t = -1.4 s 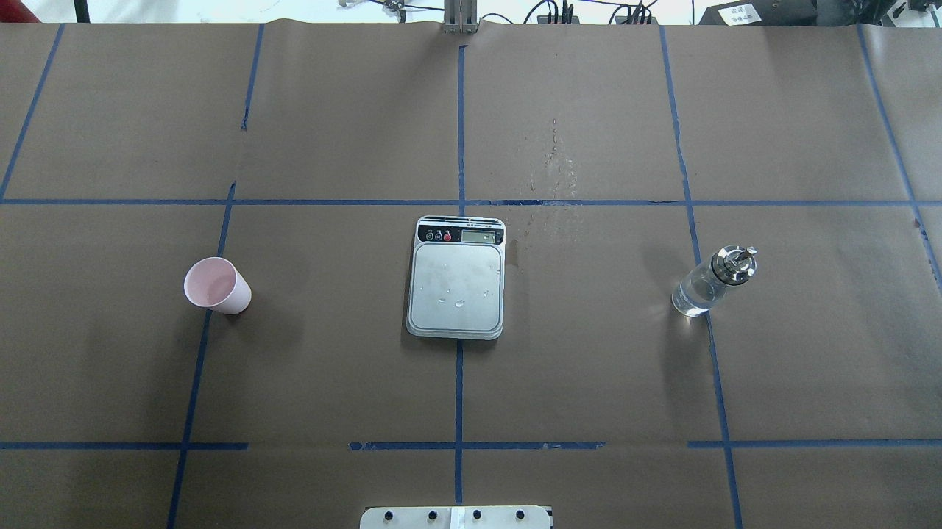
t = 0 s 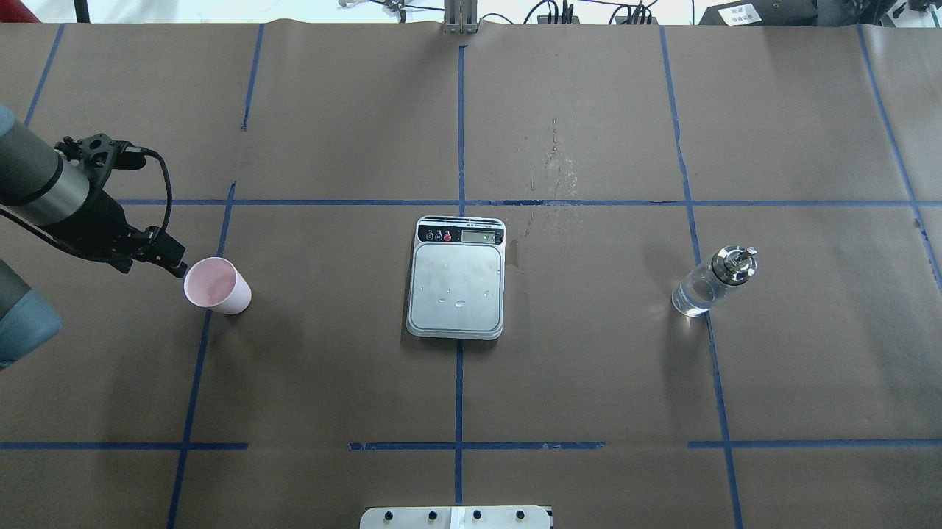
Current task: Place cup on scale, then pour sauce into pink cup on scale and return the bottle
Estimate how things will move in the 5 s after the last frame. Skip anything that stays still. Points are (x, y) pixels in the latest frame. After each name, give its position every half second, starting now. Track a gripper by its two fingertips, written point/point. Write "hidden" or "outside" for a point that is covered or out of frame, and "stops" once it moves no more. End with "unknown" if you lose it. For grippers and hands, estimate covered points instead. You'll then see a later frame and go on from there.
pink cup: (218, 287) (218, 287) (218, 286) (220, 281) (267, 264) (357, 248) (432, 258) (452, 260) stops
robot's left gripper: (131, 269)/(181, 274) (147, 278)/(195, 283) (171, 279)/(211, 284) (194, 280)/(195, 280) (227, 260)/(228, 260) (338, 251)/(341, 250) (407, 259)/(409, 259) (429, 263)/(431, 263) (432, 262)/(434, 262) (426, 270)/(446, 268) (409, 242)/(438, 238)
robot's right gripper: outside outside outside outside outside outside outside outside outside outside (919, 178)/outside

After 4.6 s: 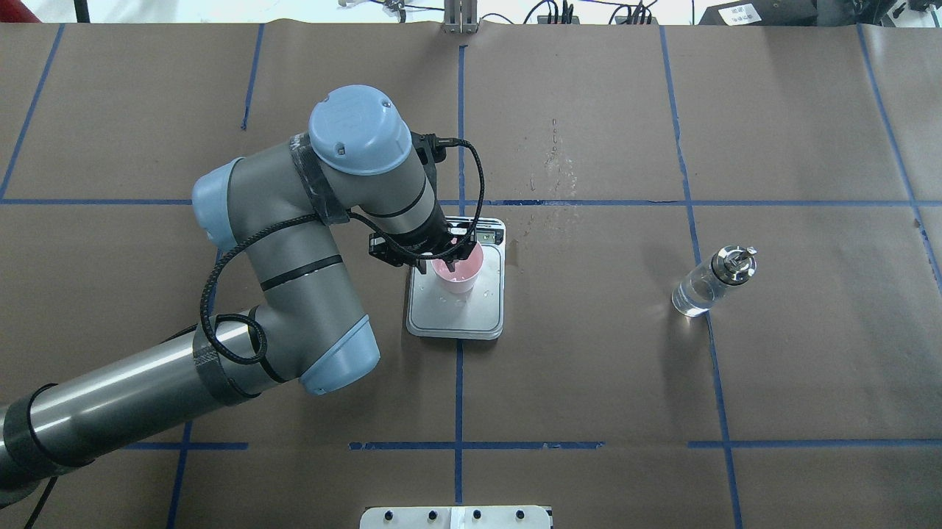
robot's left gripper: (425, 268)/(449, 266) (402, 238)/(431, 235) (359, 212)/(388, 207) (348, 203)/(377, 198) (345, 203)/(376, 197) (344, 204)/(376, 198) (342, 205)/(376, 199) (334, 206)/(380, 197) stops
robot's right gripper: outside (910, 176)/outside (820, 181)/(866, 173) (746, 214)/(804, 212) (731, 249)/(796, 249) (718, 285)/(784, 285) (709, 287)/(774, 287) (697, 281)/(760, 283) (685, 283)/(746, 284) stops

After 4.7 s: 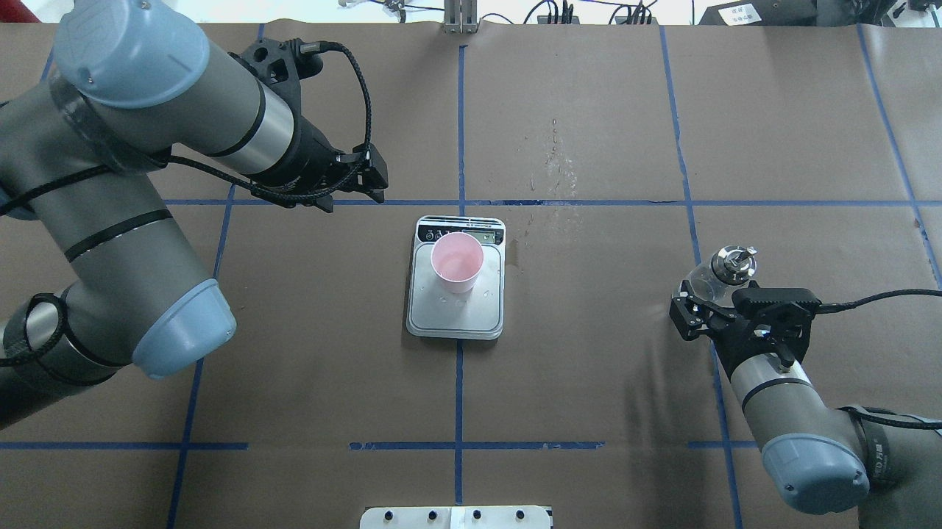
clear glass bottle with metal spout: (712, 284) (712, 284) (712, 284) (712, 284) (712, 282) (711, 277) (704, 271) (694, 263) (658, 249) (616, 233) (584, 221)
robot's left gripper: (332, 205)/(379, 196) (332, 205)/(379, 196) (332, 205)/(379, 196) (332, 205)/(378, 196) (332, 205)/(378, 196) (330, 205)/(377, 196) (327, 207)/(375, 197) (326, 207)/(374, 198) (325, 207)/(374, 197) (323, 207)/(372, 197) (312, 204)/(361, 194)
robot's right gripper: (685, 285)/(746, 285) (684, 287)/(745, 287) (676, 288)/(735, 288) (676, 288)/(735, 287) (680, 277)/(739, 277) (673, 268)/(731, 267) (677, 263)/(717, 263) (664, 254)/(706, 249) (614, 243)/(656, 235) (570, 227)/(612, 214) (570, 218)/(606, 195)

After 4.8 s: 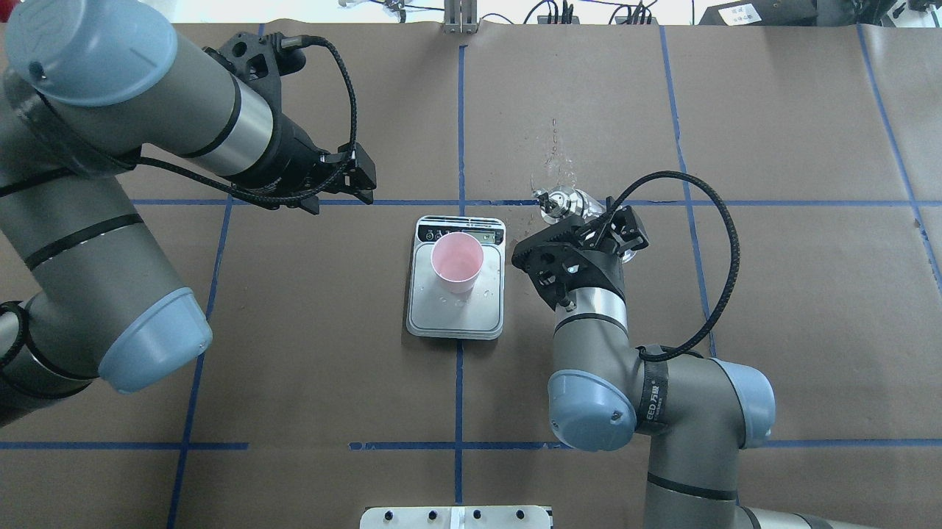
clear glass bottle with metal spout: (587, 222) (577, 220) (568, 219) (563, 214) (561, 211) (561, 203) (562, 197) (567, 195) (569, 204) (567, 222) (608, 236)
robot's left gripper: (318, 206)/(367, 197) (283, 192)/(336, 183) (244, 177)/(310, 169) stops
robot's right gripper: (570, 221)/(608, 201) (562, 218)/(594, 194) (557, 215)/(580, 188) (556, 210)/(569, 182) (557, 207)/(562, 179) (560, 197)/(556, 170) (562, 192)/(556, 165) (565, 189)/(561, 162) (572, 197)/(589, 171) (546, 211)/(585, 192) (578, 222)/(623, 213)

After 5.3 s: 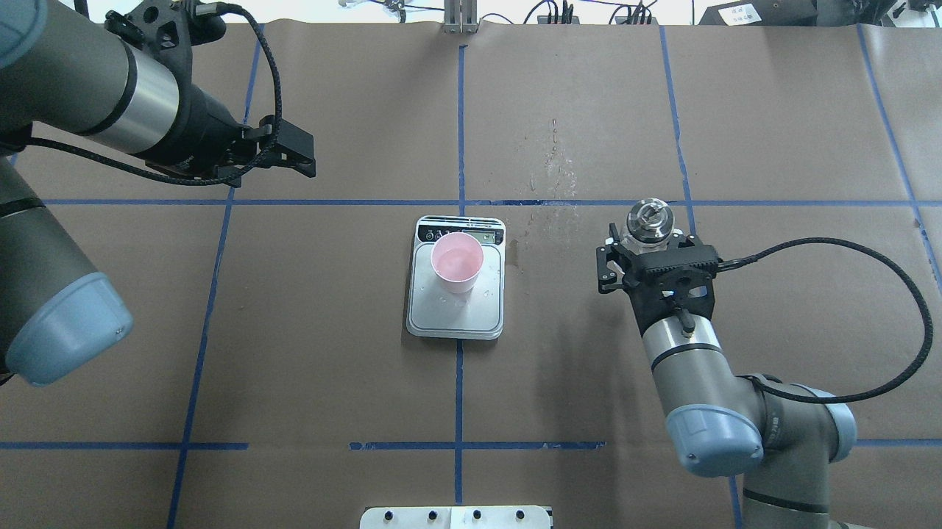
clear glass bottle with metal spout: (643, 241) (702, 249) (713, 260) (715, 262) (715, 264) stops
robot's right gripper: (616, 226)/(660, 220) (670, 234)/(711, 236) (683, 242)/(723, 244) (688, 245)/(728, 247) (686, 248)/(726, 249) (686, 250)/(725, 252) (685, 254)/(724, 255) (680, 259)/(736, 261) (678, 269)/(734, 270) (681, 290)/(738, 288) (692, 324)/(750, 318)

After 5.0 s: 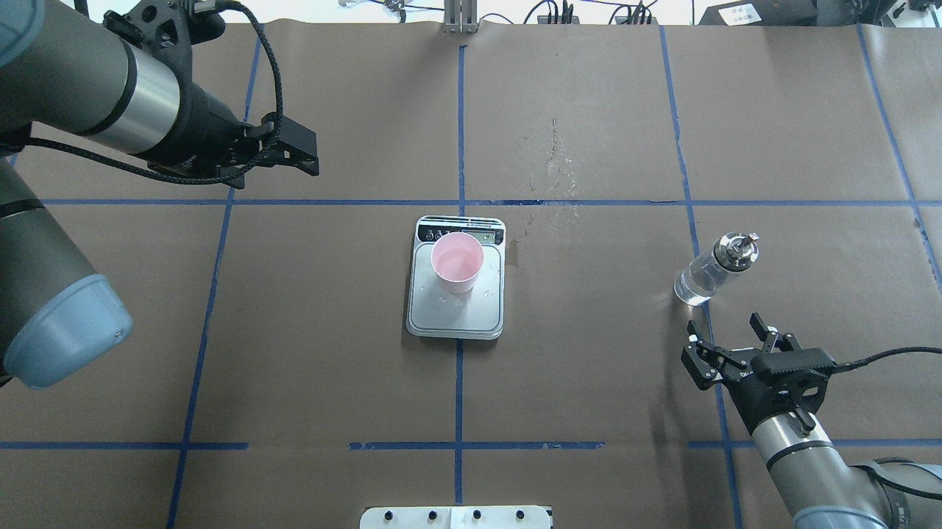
robot's left gripper: (246, 180)/(313, 168) (245, 181)/(312, 169) (243, 181)/(311, 170) (242, 181)/(310, 171) (221, 170)/(288, 167) (111, 130)/(176, 142) outside/(28, 116) outside outside outside outside
robot's right gripper: (692, 323)/(749, 316) (734, 345)/(790, 336) (760, 343)/(815, 335) (780, 322)/(835, 315) (802, 289)/(857, 283) (823, 238)/(876, 233) (868, 171)/(924, 162) outside outside outside outside

